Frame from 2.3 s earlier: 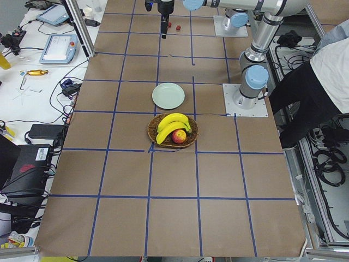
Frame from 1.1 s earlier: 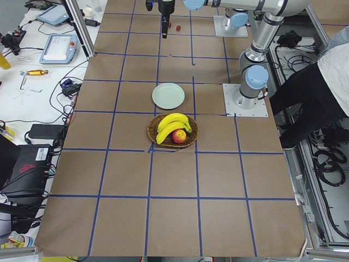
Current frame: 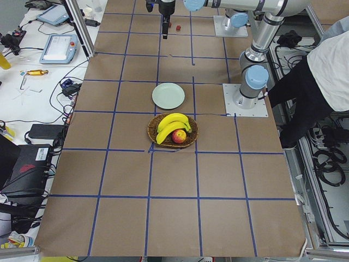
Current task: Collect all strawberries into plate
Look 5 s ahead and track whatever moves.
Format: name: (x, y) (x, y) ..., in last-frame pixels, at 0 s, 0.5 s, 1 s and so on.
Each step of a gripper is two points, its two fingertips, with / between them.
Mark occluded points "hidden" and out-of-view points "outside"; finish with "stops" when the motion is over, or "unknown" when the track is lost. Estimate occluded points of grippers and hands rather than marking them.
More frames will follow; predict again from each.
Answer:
red strawberry: (178, 28) (178, 28) (178, 28) (177, 27) (176, 27) (175, 31) (176, 44) (179, 50) (182, 57) (183, 60) (183, 60)
robot's right gripper: (168, 3)/outside (176, 20)/(175, 13) (181, 31)/(179, 24) (181, 32)/(180, 26) (180, 30)/(180, 28) (174, 31)/(174, 28) (180, 49)/(180, 47) (185, 59)/(186, 56) (185, 60)/(185, 53) (173, 47)/(173, 39) (166, 30)/(164, 22)

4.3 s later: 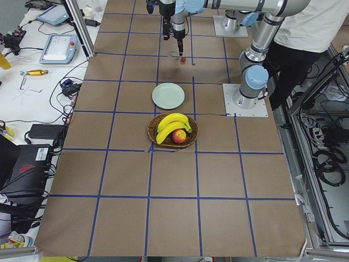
robot's right gripper: (181, 56)/(180, 48) (167, 36)/(167, 29) (167, 29)/(164, 21) (169, 32)/(167, 25) (169, 33)/(167, 28) (166, 31)/(165, 28) (165, 40)/(166, 37) (172, 59)/(173, 57) (173, 68)/(174, 65) (172, 67)/(174, 62) (168, 49)/(169, 42)

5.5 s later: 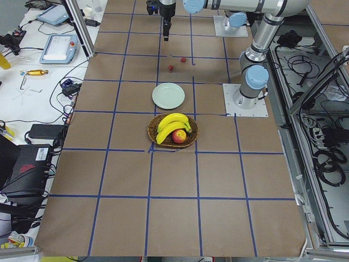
red strawberry: (169, 25) (169, 25) (169, 25) hidden hidden hidden hidden (168, 60) stops
robot's right gripper: (169, 30)/(168, 23) (172, 26)/(170, 20) (172, 29)/(170, 23) (171, 29)/(171, 25) (167, 28)/(166, 26) (167, 46)/(168, 43) (173, 61)/(174, 58) (169, 62)/(170, 58) (166, 44)/(166, 37) (168, 17)/(167, 9) (169, 7)/outside

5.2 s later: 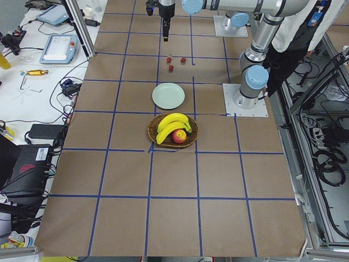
red strawberry: (171, 68) (171, 68) (171, 68) (171, 68) (171, 68) (171, 68) (171, 68) (170, 73) (169, 82) (169, 90) (166, 89)
robot's left gripper: (166, 42)/(167, 31) (166, 42)/(167, 32) (166, 44)/(167, 34) (165, 56)/(166, 46) (167, 66)/(167, 57) (169, 71)/(168, 63) (170, 72)/(170, 67) (167, 71)/(167, 68) (164, 86)/(164, 83) (167, 92)/(168, 85) (165, 75)/(164, 65)

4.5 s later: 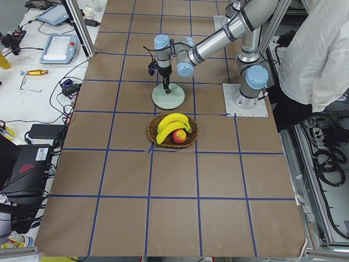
red strawberry: hidden (168, 60) (168, 60) (168, 60) (166, 68) (163, 76) (162, 84) (164, 92) (165, 96) stops
robot's left gripper: (167, 91)/(168, 83) (165, 73)/(164, 64) (168, 66)/(166, 57) (169, 65)/(168, 59) (168, 62)/(167, 59) (160, 72)/(160, 69) (162, 91)/(162, 87) (162, 95)/(163, 90) (164, 84)/(166, 75) (177, 65)/(177, 56) (184, 63)/(182, 55)

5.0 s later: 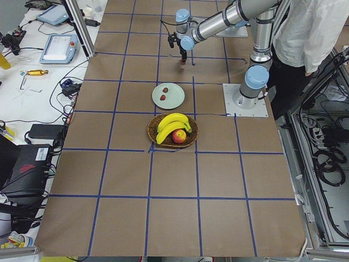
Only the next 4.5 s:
red strawberry: (183, 60) (183, 59) (178, 67) (170, 79) (170, 86) (174, 92) stops
robot's left gripper: (184, 63)/(182, 55) (183, 63)/(182, 59) (174, 62)/(173, 59) (164, 78)/(164, 74) (172, 95)/(173, 91) (170, 95)/(171, 85) (160, 69)/(162, 57) (159, 50)/(160, 38) (160, 44)/(162, 33) (157, 45)/(159, 34)

